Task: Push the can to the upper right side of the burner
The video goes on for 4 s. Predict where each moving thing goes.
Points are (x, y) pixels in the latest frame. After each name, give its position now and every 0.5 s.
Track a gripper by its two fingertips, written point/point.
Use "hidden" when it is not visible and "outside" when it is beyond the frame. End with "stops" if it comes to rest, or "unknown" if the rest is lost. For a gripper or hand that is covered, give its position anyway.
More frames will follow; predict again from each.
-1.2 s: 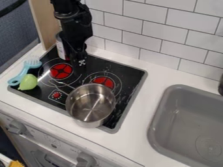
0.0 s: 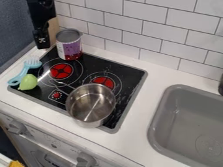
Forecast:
purple and white can: (69, 45) (69, 45) (69, 44) (71, 44) (78, 47) (98, 53) (118, 60) (133, 64) (135, 64)
black robot gripper: (44, 48)/(43, 45) (43, 45)/(43, 42) (47, 43)/(48, 40) (51, 45)/(53, 43) (59, 55)/(60, 53) (74, 63)/(76, 60) (90, 71)/(92, 68) (100, 80)/(102, 77) (93, 62)/(95, 59)

